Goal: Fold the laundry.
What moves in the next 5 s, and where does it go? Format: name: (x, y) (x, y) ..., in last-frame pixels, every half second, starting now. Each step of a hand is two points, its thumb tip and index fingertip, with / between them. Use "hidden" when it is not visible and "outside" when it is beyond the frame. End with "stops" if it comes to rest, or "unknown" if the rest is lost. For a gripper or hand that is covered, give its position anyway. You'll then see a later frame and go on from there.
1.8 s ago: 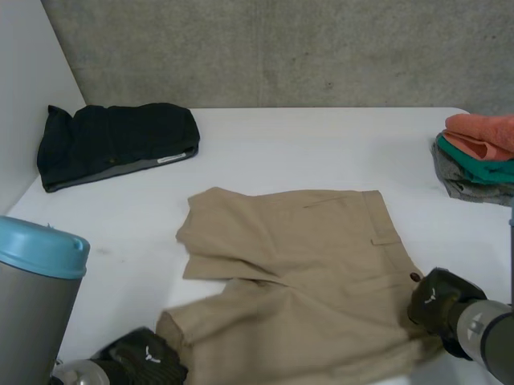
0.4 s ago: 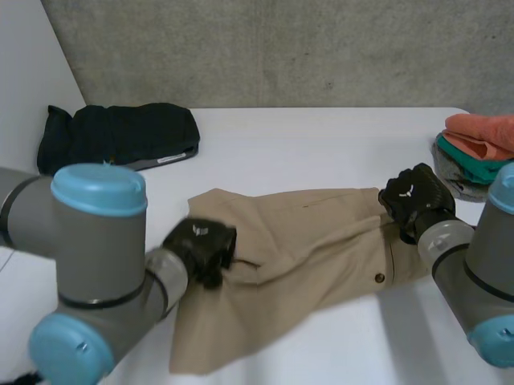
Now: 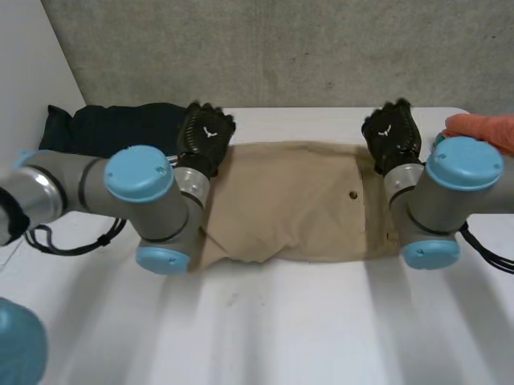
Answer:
tan shorts: (293, 202) (299, 221) (333, 226) (318, 233) (302, 240) (292, 242) (286, 242) (289, 206) (332, 144) (490, 52) (489, 105)
left robot hand: (222, 152)/(232, 127) (217, 194)/(240, 120) (213, 190)/(236, 111) (235, 219)/(255, 145) (257, 248)/(273, 178) (280, 246)/(308, 166) (304, 224)/(354, 124) (302, 198)/(357, 96) (295, 170)/(350, 68) (294, 151)/(349, 41) (296, 162)/(350, 56)
right robot hand: (376, 154)/(365, 128) (399, 249)/(373, 191) (451, 215)/(436, 188) (408, 231)/(387, 190) (365, 246)/(338, 192) (338, 264)/(306, 201) (323, 284)/(285, 215) (325, 221)/(300, 170) (331, 154)/(320, 122) outside outside

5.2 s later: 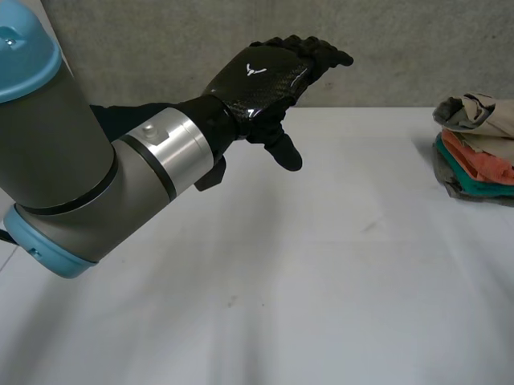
left robot hand: (297, 167)/(351, 62) (300, 133)/(359, 6) (106, 125)/(130, 81) (111, 157)/(114, 126) (107, 168)/(112, 137) (107, 168)/(113, 140) (106, 174)/(116, 149) stops
right robot hand: outside outside (381, 225)/(336, 156) (381, 250)/(339, 184) (382, 250)/(340, 184) (381, 253)/(340, 188) (381, 255)/(339, 190) (380, 257)/(338, 193) (380, 258)/(338, 194) stops

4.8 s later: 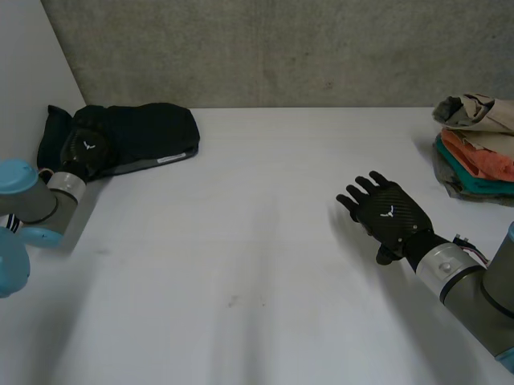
dark navy shorts: (116, 143) (116, 141) (114, 141) (112, 148) (116, 163) (159, 184) (229, 209) (255, 219) (262, 206) (276, 190) (279, 192)
left robot hand: (106, 172)/(116, 145) (101, 174)/(115, 150) (107, 168)/(123, 132) (122, 164)/(137, 117) (125, 184)/(135, 158) (158, 180)/(168, 150) (210, 160)/(223, 109) (203, 168)/(216, 126) (181, 181)/(193, 156) (179, 180)/(190, 141) (167, 202)/(179, 151)
right robot hand: (379, 261)/(338, 197) (380, 261)/(338, 198) (380, 261)/(338, 198) (380, 261)/(338, 198) (380, 261)/(338, 198) (381, 258)/(344, 192) (382, 253)/(355, 182) (361, 255)/(341, 198) (348, 201)/(332, 166) (369, 129)/(353, 82) (375, 189)/(353, 124)
human hand: outside outside (262, 102)/(250, 99) (181, 131)/(158, 131) outside outside outside outside outside outside outside

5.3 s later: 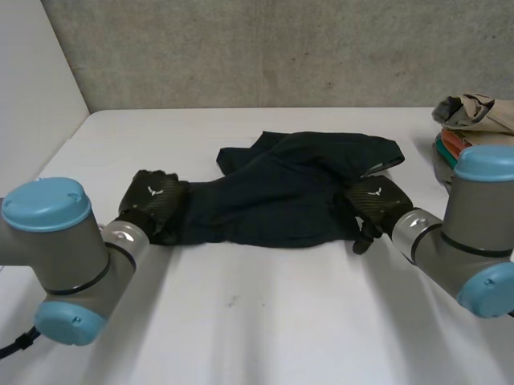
dark navy shorts: (279, 192) (286, 183) (277, 164) (285, 52) (261, 160) (269, 263) (271, 216) (279, 203) (280, 202) (300, 216) (291, 222)
left robot hand: (173, 225)/(186, 192) (180, 197)/(190, 176) (163, 96)/(174, 68) outside (191, 167)/(202, 144) (183, 341)/(195, 317) (189, 167)/(199, 138) (199, 169)/(215, 104) (202, 176)/(220, 111) (199, 174)/(212, 91) (234, 175)/(251, 103)
right robot hand: (357, 249)/(337, 201) (361, 209)/(347, 179) (410, 80)/(394, 52) outside (350, 144)/(337, 122) (394, 277)/(375, 255) (375, 189)/(361, 160) (375, 183)/(362, 129) (374, 243)/(362, 203) (358, 190)/(343, 163) (351, 188)/(336, 140)

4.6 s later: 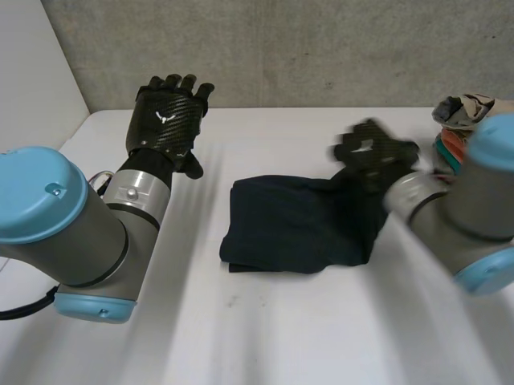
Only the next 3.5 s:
dark navy shorts: (305, 220) (288, 223) (277, 225) (276, 225) (275, 225) (269, 214) (304, 128) (428, 79)
left robot hand: (198, 174)/(210, 87) (243, 176)/(261, 108) (263, 179)/(285, 126) (243, 184)/(265, 140) (296, 197)/(352, 102) (290, 187)/(342, 94) (279, 159)/(329, 59) (276, 151)/(325, 47)
right robot hand: (353, 178)/(337, 152) (351, 191)/(336, 136) (347, 204)/(328, 134) (341, 215)/(312, 151) (303, 282)/(278, 205) (300, 245)/(281, 196) (342, 131)/(328, 94) outside

